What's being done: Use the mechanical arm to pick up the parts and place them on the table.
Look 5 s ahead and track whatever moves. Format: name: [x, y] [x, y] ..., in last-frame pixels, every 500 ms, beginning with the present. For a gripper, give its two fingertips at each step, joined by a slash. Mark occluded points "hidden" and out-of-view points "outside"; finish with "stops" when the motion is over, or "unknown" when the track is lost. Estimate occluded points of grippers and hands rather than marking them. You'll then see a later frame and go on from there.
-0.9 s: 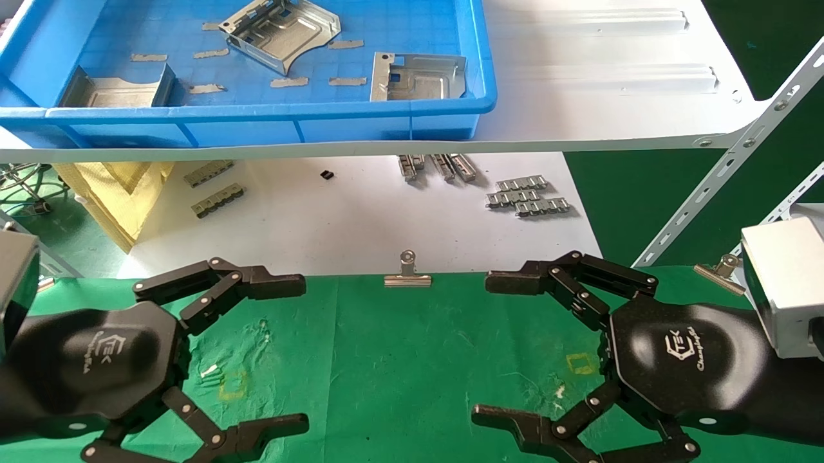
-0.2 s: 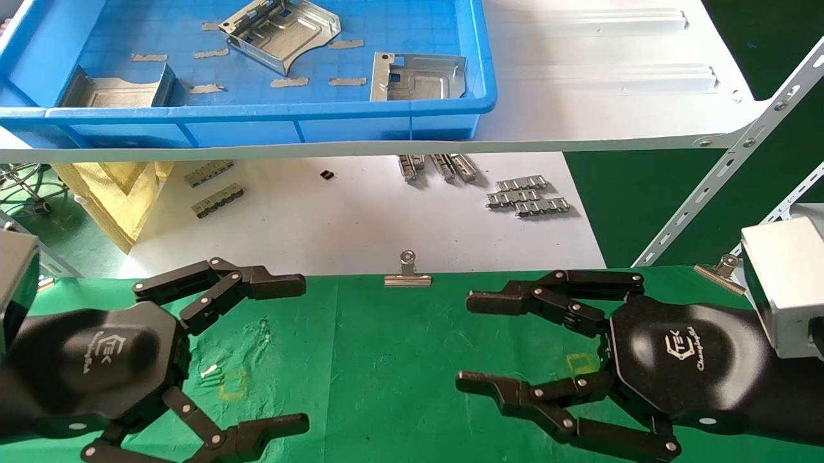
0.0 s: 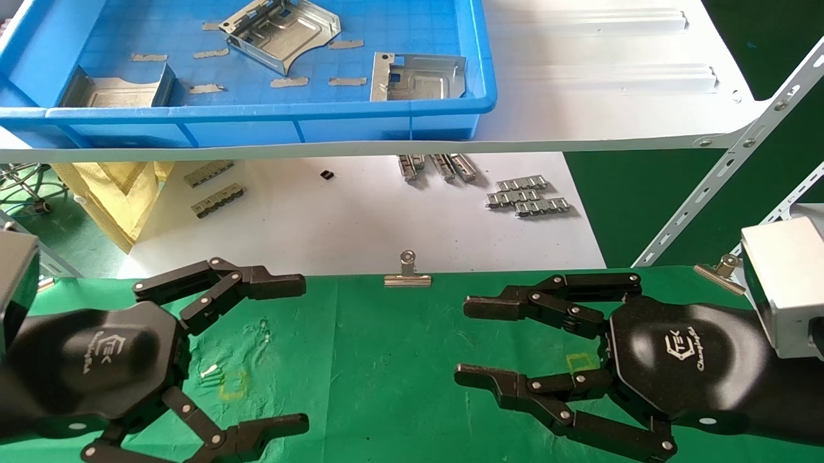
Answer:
stamped metal bracket: [282, 32] [282, 32] [282, 32] [282, 32] [282, 32] [282, 32] [282, 32] [282, 32] [283, 32] [279, 22] [274, 9]
robot's left gripper: [304, 406]/[301, 291] [304, 406]/[301, 291] [304, 406]/[301, 291] [304, 406]/[301, 291] [304, 406]/[301, 292] [301, 332]/[292, 228] [304, 43]/outside outside [285, 8]/outside [273, 12]/outside outside
robot's right gripper: [464, 381]/[468, 309] [465, 384]/[469, 307] [474, 405]/[478, 293] [472, 401]/[476, 295] [463, 375]/[466, 314] [459, 351]/[460, 335] [459, 346]/[460, 339] [459, 346]/[460, 339] [459, 351]/[460, 334] [463, 376]/[466, 313] [475, 407]/[479, 292]

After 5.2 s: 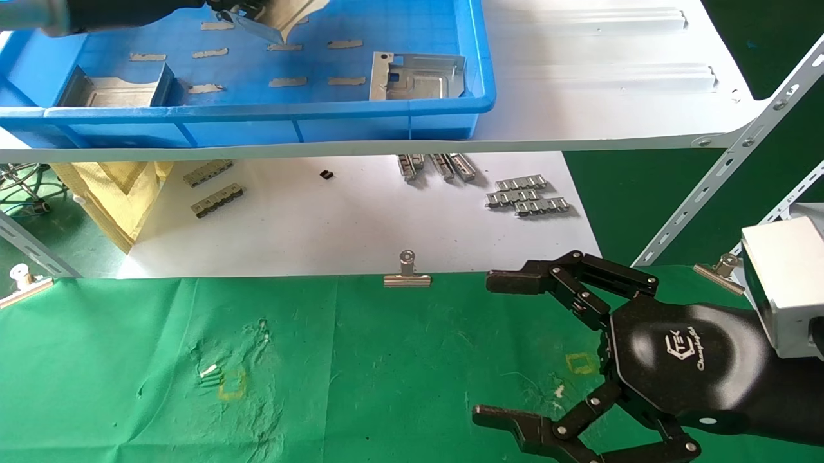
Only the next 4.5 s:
stamped metal bracket: [272, 4] [274, 120] [265, 253] [224, 414] [221, 395] [228, 390] stops
robot's left gripper: outside outside [281, 211]/[280, 198] [247, 357]/[249, 347] [239, 345]/[240, 335] [248, 307]/[244, 284] [251, 309]/[240, 264] [265, 320]/[251, 256] [281, 329]/[269, 255] [293, 350]/[284, 263]

